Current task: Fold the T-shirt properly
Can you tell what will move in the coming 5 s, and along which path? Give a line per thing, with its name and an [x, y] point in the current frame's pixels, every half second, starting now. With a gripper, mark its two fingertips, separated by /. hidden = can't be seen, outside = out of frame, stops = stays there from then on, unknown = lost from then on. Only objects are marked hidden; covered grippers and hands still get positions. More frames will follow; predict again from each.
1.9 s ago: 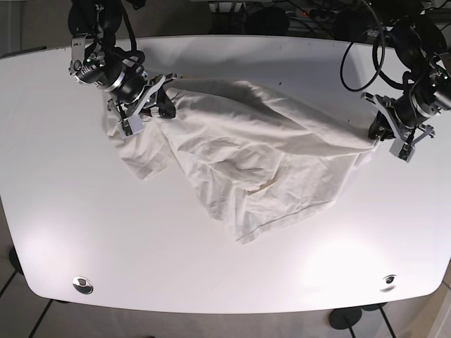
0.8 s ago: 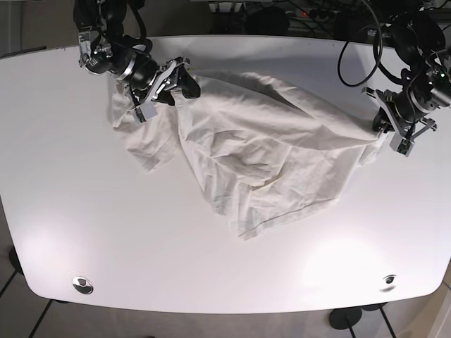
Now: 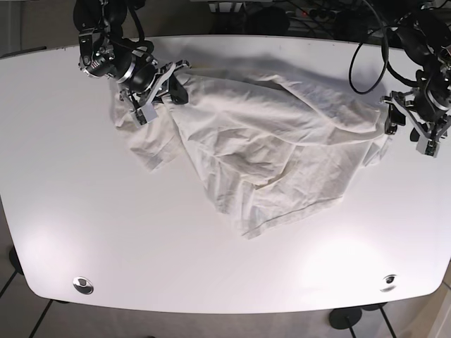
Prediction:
white T-shirt: [249, 142] [249, 142] [251, 142] [242, 192] [251, 179] [265, 148] [278, 116] [283, 115] [278, 157] [271, 206] [280, 165]
robot's left gripper: [412, 144]/[390, 137] [409, 138]/[391, 141] [379, 134]/[377, 134] [403, 227]/[401, 227] outside [399, 135]/[397, 135] [409, 100]/[407, 99] [412, 103]/[410, 103] [425, 130]/[423, 130] [450, 264]/[448, 264] [415, 124]/[413, 124]
robot's right gripper: [183, 103]/[181, 104] [186, 104]/[185, 104] [186, 104]/[184, 105] [147, 191]/[145, 191] outside [157, 126]/[155, 126] [172, 86]/[153, 89] [153, 141]/[126, 139] [143, 178]/[141, 178] outside [127, 142]/[125, 142]

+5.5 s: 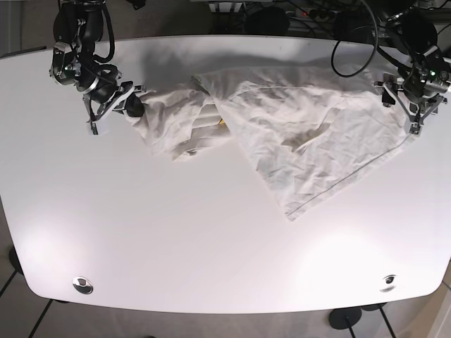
white T-shirt: [289, 125] [290, 125] [290, 125] [290, 123] [290, 118] [274, 251] [257, 250] [254, 170] [256, 141] [257, 135] [257, 135]
robot's left gripper: [411, 116]/[388, 111] [351, 214]/[331, 208] [341, 191]/[322, 183] [328, 166]/[315, 155] [355, 185]/[354, 184] [401, 310]/[400, 310] outside [411, 104]/[411, 104] [428, 80]/[409, 78] [432, 154]/[410, 151] [438, 151]/[416, 149]
robot's right gripper: [138, 116]/[136, 116] [141, 121]/[139, 121] [135, 122]/[133, 122] [135, 124]/[133, 124] [134, 134]/[132, 134] [110, 275]/[108, 275] [84, 262]/[82, 262] [107, 86]/[105, 85] [119, 80]/[91, 76] [111, 193]/[83, 183] [147, 206]/[131, 199]

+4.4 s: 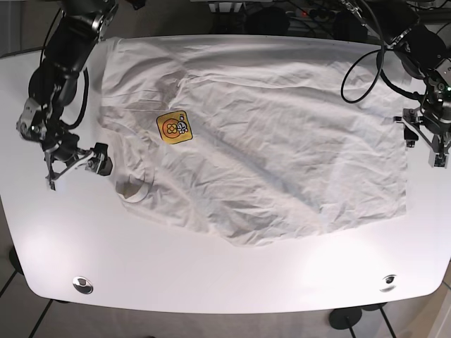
white T-shirt: [257, 135] [257, 135] [257, 135] [257, 135] [252, 133] [259, 288] [241, 222] [239, 166] [243, 128] stops
robot's left gripper: [434, 152]/[412, 150] [433, 152]/[411, 149] [431, 169]/[407, 183] [393, 180]/[377, 186] [411, 204]/[410, 204] outside [400, 202]/[399, 202] [398, 113]/[398, 113] [401, 83]/[390, 80] [432, 111]/[411, 106] [400, 83]/[391, 81]
robot's right gripper: [107, 173]/[77, 164] [145, 209]/[123, 199] [136, 203]/[135, 202] [137, 202]/[135, 201] [129, 196]/[127, 196] outside [95, 180]/[94, 180] [106, 92]/[104, 91] [117, 62]/[104, 60] [130, 65]/[104, 67] [119, 62]/[113, 61]

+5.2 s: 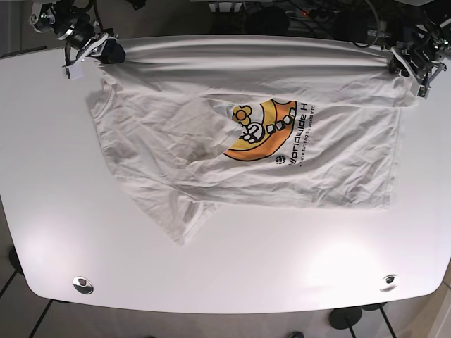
white T-shirt: [247, 125] [264, 116] [264, 116] [264, 116] [264, 116] [264, 116] [264, 116] [266, 116] [272, 114] [278, 113] [278, 101]
robot's left gripper: [405, 72]/[396, 69] [422, 123]/[406, 117] [411, 200]/[390, 197] [442, 199]/[425, 208] [424, 195]/[400, 206] [411, 190]/[391, 198] [422, 181]/[401, 188] [389, 195]/[388, 195] [418, 220]/[417, 220] [427, 160]/[426, 160] [425, 116]/[423, 116]
robot's right gripper: [117, 60]/[110, 59] [113, 97]/[103, 99] [137, 187]/[110, 188] [177, 188]/[163, 190] [172, 188]/[171, 188] [175, 187]/[174, 188] [175, 187]/[174, 188] [175, 187]/[174, 187] [169, 218]/[167, 219] [149, 147]/[147, 148] [152, 95]/[150, 95]

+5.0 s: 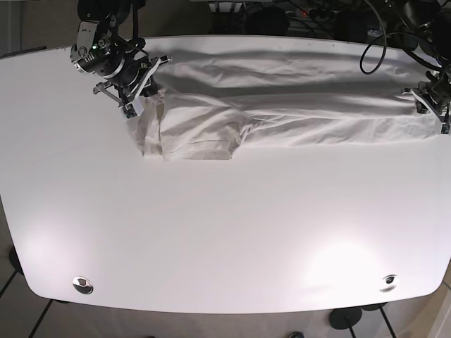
white T-shirt: [278, 101] [278, 101] [278, 101] [279, 101] [281, 98] [282, 95] [282, 95] [282, 94] [282, 94] [272, 112] [254, 130]
robot's left gripper: [425, 116]/[423, 116] [436, 130]/[416, 127] [421, 111]/[403, 109] [421, 111]/[403, 109] [421, 111]/[403, 109] [421, 111]/[402, 110] [422, 112]/[404, 110] [425, 110]/[406, 109] [425, 110]/[406, 109] [405, 131]/[386, 126] [414, 129]/[395, 132]
robot's right gripper: [152, 95]/[150, 95] [163, 124]/[136, 126] [172, 146]/[145, 149] [191, 146]/[174, 147] [173, 136]/[171, 137] [179, 141]/[164, 142] [172, 147]/[171, 147] [145, 109]/[143, 108] [191, 101]/[178, 103] [148, 126]/[146, 126] [136, 134]/[134, 134]

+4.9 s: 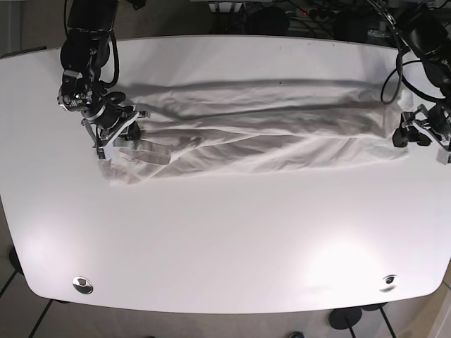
white T-shirt: [254, 130] [257, 129] [261, 128] [255, 128] [242, 129] [230, 131] [227, 131] [226, 131] [228, 131] [210, 143] [217, 145]
robot's left gripper: [419, 148]/[397, 148] [419, 113]/[401, 118] [428, 103]/[411, 109] [396, 122]/[393, 122] [374, 144]/[371, 142] [272, 145]/[267, 143] [247, 171]/[227, 160] [314, 136]/[307, 133] [312, 130]/[306, 128] [274, 134]/[268, 133] [248, 133]/[241, 131]
robot's right gripper: [134, 134]/[131, 134] [139, 134]/[137, 134] [144, 133]/[142, 133] [147, 134]/[145, 134] [151, 134]/[149, 134] [151, 134]/[149, 134] [152, 135]/[150, 135] [116, 160]/[93, 149] [159, 147]/[141, 139] [150, 150]/[146, 150] [232, 154]/[229, 156]

